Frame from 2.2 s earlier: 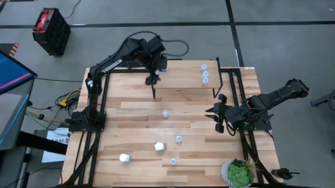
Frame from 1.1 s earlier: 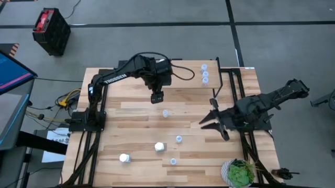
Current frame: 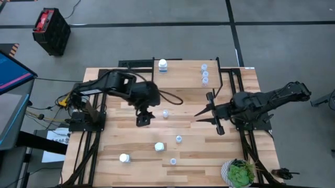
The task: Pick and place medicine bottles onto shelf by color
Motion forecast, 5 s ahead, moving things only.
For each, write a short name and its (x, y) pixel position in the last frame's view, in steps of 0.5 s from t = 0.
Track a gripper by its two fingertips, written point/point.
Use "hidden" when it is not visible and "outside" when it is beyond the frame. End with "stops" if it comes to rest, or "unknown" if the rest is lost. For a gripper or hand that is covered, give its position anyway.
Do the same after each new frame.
large white medicine bottle: (125, 158) (125, 158) (125, 158) (125, 158) (125, 158) (125, 158) hidden hidden (158, 84) (162, 80) (164, 75)
robot's left gripper: (154, 106)/(154, 116) (126, 128)/(128, 138) (123, 147)/(124, 157) (126, 152)/(125, 162) (127, 154)/(126, 164) (126, 155)/(125, 165) (128, 158)/(127, 166) (135, 151)/(135, 156) (155, 95)/(155, 100) (162, 77)/(161, 82) (166, 74)/(165, 79)
robot's right gripper: (196, 121)/(195, 115) (197, 124)/(196, 119) (198, 124)/(196, 119) (198, 124)/(196, 119) (199, 125)/(197, 120) (199, 125)/(197, 120) (199, 125)/(197, 120) (200, 125)/(198, 120) stops

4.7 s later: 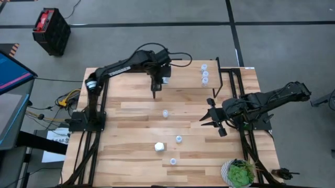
robot's left gripper: (163, 78)/(162, 82) (163, 74)/(163, 78) (163, 72)/(162, 76) (163, 72)/(163, 76) (164, 70)/(164, 78) (164, 68)/(163, 77) (162, 60)/(161, 70) (168, 76)/(168, 86) (168, 77)/(167, 86) (168, 71)/(168, 80) (169, 66)/(169, 75)

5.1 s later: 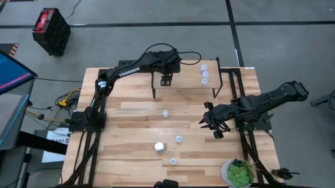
large white medicine bottle: (160, 147) (160, 147) (160, 147) (160, 147) (160, 147) (160, 147) hidden hidden (161, 93) (159, 84) (160, 78)
robot's left gripper: (171, 67)/(170, 76) (167, 78)/(166, 88) (157, 103)/(157, 112) (149, 128)/(148, 138) (152, 142)/(152, 152) (156, 141)/(157, 151) (162, 141)/(163, 151) (165, 144)/(164, 149) (163, 102)/(163, 108) (159, 78)/(159, 84) (161, 75)/(161, 80)
robot's right gripper: (200, 128)/(199, 124) (201, 128)/(199, 124) (201, 128)/(200, 124) (202, 131)/(202, 126) (207, 140)/(206, 136) stops

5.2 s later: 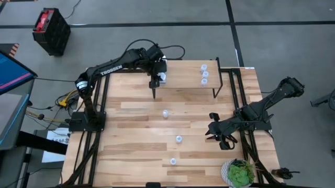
robot's left gripper: (162, 74)/(162, 80) (163, 71)/(164, 78) (163, 67)/(163, 75) (167, 77)/(166, 85) (161, 80)/(161, 88) (161, 82)/(161, 90) (149, 93)/(148, 101) (136, 99)/(137, 107) (136, 108)/(137, 115) (133, 108)/(133, 115) (133, 109)/(132, 117)
robot's right gripper: (207, 140)/(206, 135) (207, 140)/(206, 135) (207, 139)/(206, 135) (207, 139)/(206, 135) (207, 139)/(206, 135) (208, 139)/(206, 135) (207, 140)/(206, 135) (206, 139)/(205, 135) (206, 139)/(204, 135) (203, 139)/(202, 134) (196, 131)/(195, 127)

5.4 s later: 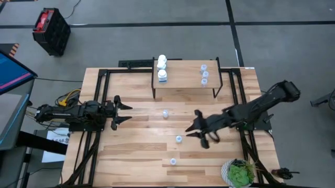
small pale blue medicine bottle: (173, 162) (173, 162) (173, 162) (173, 162) hidden hidden hidden hidden (181, 81) hidden hidden
robot's right gripper: (187, 136)/(186, 131) (170, 144)/(171, 139) (173, 157)/(174, 152) (176, 167)/(177, 159) (173, 167)/(173, 157) (171, 166)/(171, 157) (169, 162)/(170, 156) (170, 148)/(170, 143) (176, 93)/(178, 89) (181, 67)/(184, 64) (181, 67)/(184, 64)

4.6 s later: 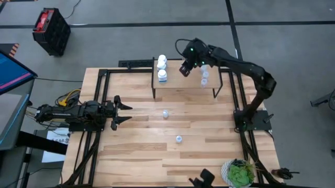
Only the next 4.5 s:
robot's right gripper: (181, 66)/(184, 62) (182, 68)/(184, 64) (180, 72)/(184, 67) (178, 66)/(182, 60) (178, 93)/(180, 86) (190, 124)/(188, 117) (184, 138)/(182, 132) (181, 134)/(180, 129) (182, 139)/(182, 133) (180, 142)/(181, 133)

